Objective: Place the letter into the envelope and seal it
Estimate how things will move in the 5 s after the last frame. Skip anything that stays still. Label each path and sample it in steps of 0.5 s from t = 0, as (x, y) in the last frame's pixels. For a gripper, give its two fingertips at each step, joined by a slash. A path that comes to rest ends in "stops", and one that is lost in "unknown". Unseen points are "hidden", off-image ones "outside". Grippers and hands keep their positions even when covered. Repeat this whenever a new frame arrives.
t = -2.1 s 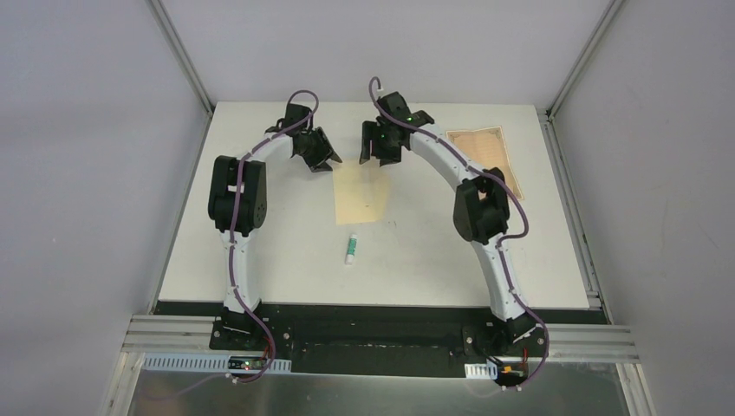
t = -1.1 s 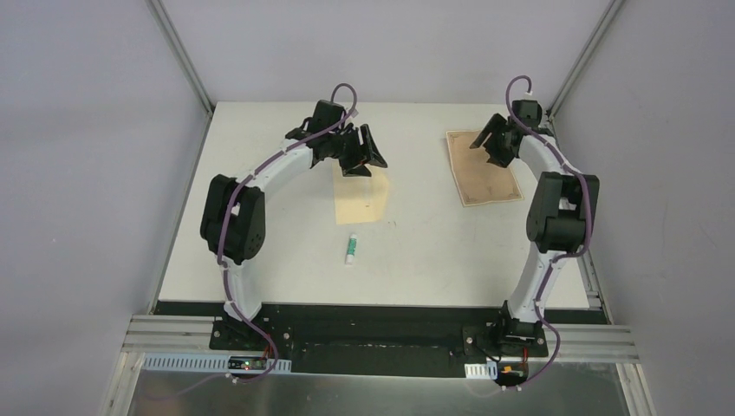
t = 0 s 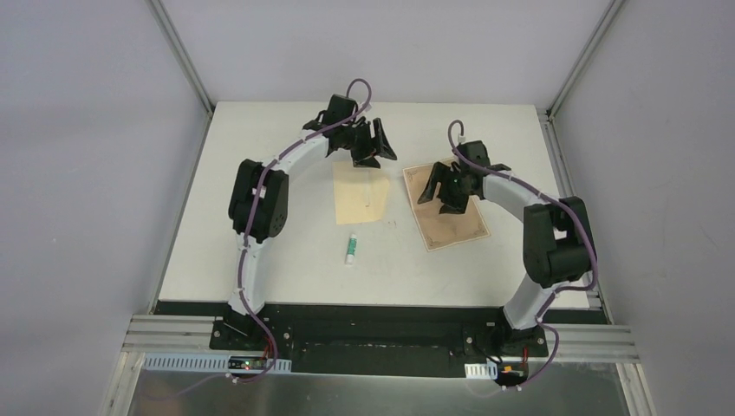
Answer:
tan and cream letter sheet: (447, 205) (447, 205) (447, 205) (446, 197) (446, 175) (449, 159) (449, 154) (447, 154) (443, 146) (448, 148) (433, 145)
robot's left gripper: (383, 164)/(397, 157) (401, 173)/(415, 168) (422, 186)/(426, 184) (426, 181)/(426, 181) (428, 150)/(428, 150) (426, 143)/(426, 143) (426, 139)/(426, 139) (419, 142)/(420, 141) (417, 142)/(427, 135) (435, 157)/(445, 153) (430, 150)/(440, 147)
robot's right gripper: (420, 201)/(440, 209) (430, 185)/(452, 195) (448, 186)/(469, 199) (466, 184)/(487, 203) (475, 184)/(491, 209) (479, 169)/(484, 197) (482, 164)/(482, 181) (483, 160)/(483, 160) (477, 131)/(477, 131) (459, 127)/(459, 127) (456, 117)/(456, 117)

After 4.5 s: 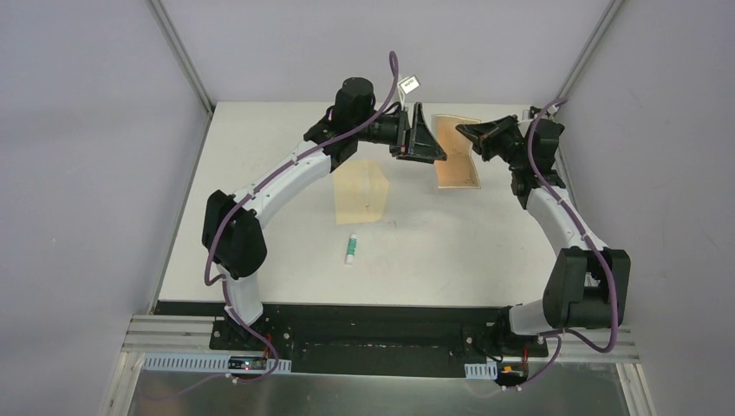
tan and cream letter sheet: (448, 148) (432, 144) (426, 140) (418, 121) (409, 112) (424, 111) (419, 107) (414, 101) stops
robot's left gripper: (436, 157)/(446, 153) (427, 148)/(437, 145) (355, 107)/(369, 101) (341, 143)/(354, 129) (364, 130)/(374, 118) (388, 126)/(397, 117) (393, 121)/(402, 114) (382, 125)/(396, 123) (377, 121)/(391, 127) (369, 117)/(383, 130) (364, 109)/(374, 123)
robot's right gripper: (458, 126)/(458, 126) (456, 117)/(456, 117) (455, 113)/(455, 113) (449, 93)/(449, 93) (446, 82)/(446, 82) (435, 80)/(435, 80) (429, 80)/(429, 80) (424, 80)/(424, 80) (418, 79)/(418, 79) stops

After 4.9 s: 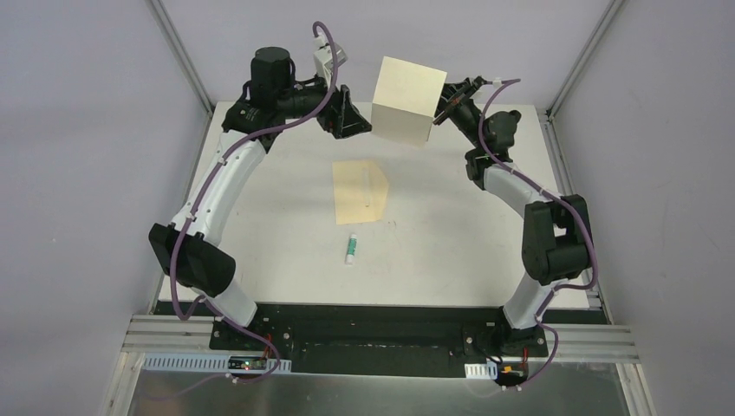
tan and cream letter sheet: (409, 101) (409, 100) (410, 98) (409, 103) (408, 105) (407, 111) (413, 90) (419, 83) (420, 85) (422, 93) (430, 95)
robot's left gripper: (363, 111)/(374, 124) (375, 101)/(381, 118) (381, 108)/(383, 122) (387, 114)/(387, 118) (387, 120)/(387, 120) (387, 109)/(387, 109) (395, 88)/(395, 88) (401, 82)/(401, 82) (404, 87)/(404, 87) (406, 96)/(406, 96) (405, 118)/(410, 113)
robot's right gripper: (418, 79)/(418, 79) (418, 78)/(418, 78) (420, 75)/(420, 75) (419, 76)/(419, 76) (429, 71)/(423, 78) (477, 73)/(463, 95) (449, 98)/(441, 121) (440, 93)/(440, 110) (434, 88)/(434, 100) (434, 89)/(433, 95) (435, 91)/(435, 91)

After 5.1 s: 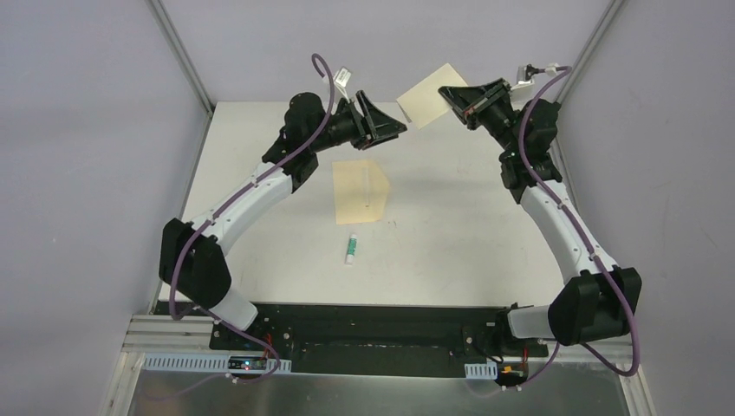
tan and cream letter sheet: (433, 95) (431, 117) (424, 125) (416, 133) (413, 138) (415, 134) (419, 127) (420, 127) (422, 139) (427, 159) (429, 171)
robot's left gripper: (399, 131)/(406, 126) (363, 125)/(375, 127) (393, 138)/(400, 141) (404, 136)/(405, 136) (405, 141)/(405, 141) (405, 137)/(405, 137) (407, 132)/(407, 132) (408, 133)/(408, 133) (401, 141)/(405, 138) (339, 160)/(358, 153) (328, 178)/(350, 172)
robot's right gripper: (441, 88)/(441, 88) (436, 107)/(436, 107) (418, 127)/(418, 127) (418, 126)/(418, 126) (418, 127)/(418, 127) (422, 128)/(437, 132) (424, 134)/(437, 141) (420, 124)/(422, 128) (424, 135)/(424, 135) (430, 159)/(430, 159) (429, 170)/(429, 170)

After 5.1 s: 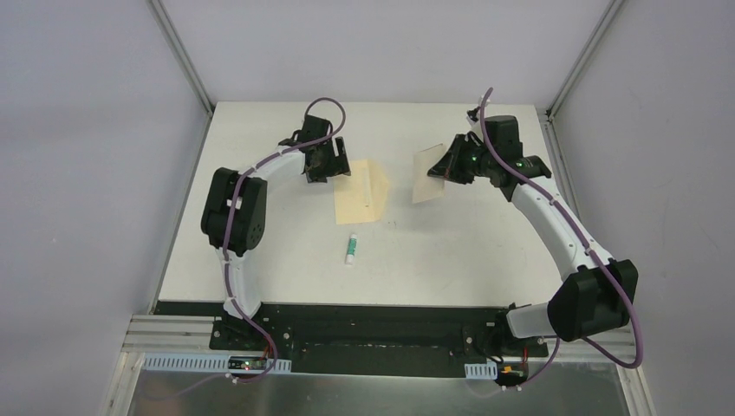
tan and cream letter sheet: (430, 174) (430, 176) (432, 179) (435, 185) (436, 188) (430, 185) (421, 180) (414, 178) (417, 189) (419, 193) (419, 199)
pale yellow envelope: (362, 192) (365, 192) (379, 194) (389, 194) (389, 194) (389, 194) (388, 194) (389, 195) (397, 202) stops
robot's left gripper: (329, 178)/(350, 172) (336, 182)/(356, 177) (356, 188)/(375, 184) (370, 192)/(389, 188) (375, 192)/(393, 188) (363, 177)/(380, 171) (358, 172)/(372, 167) (357, 175)/(371, 169) (376, 176)/(390, 172) (372, 185)/(386, 180) (373, 187)/(383, 184)
robot's right gripper: (430, 172)/(430, 172) (430, 175)/(430, 175) (432, 178)/(432, 178) (435, 183)/(435, 183) (437, 186)/(437, 186) (431, 181)/(431, 181) (415, 172)/(415, 172) (413, 172)/(413, 172) (417, 188)/(417, 188) (421, 190)/(421, 190) (420, 194)/(420, 194)

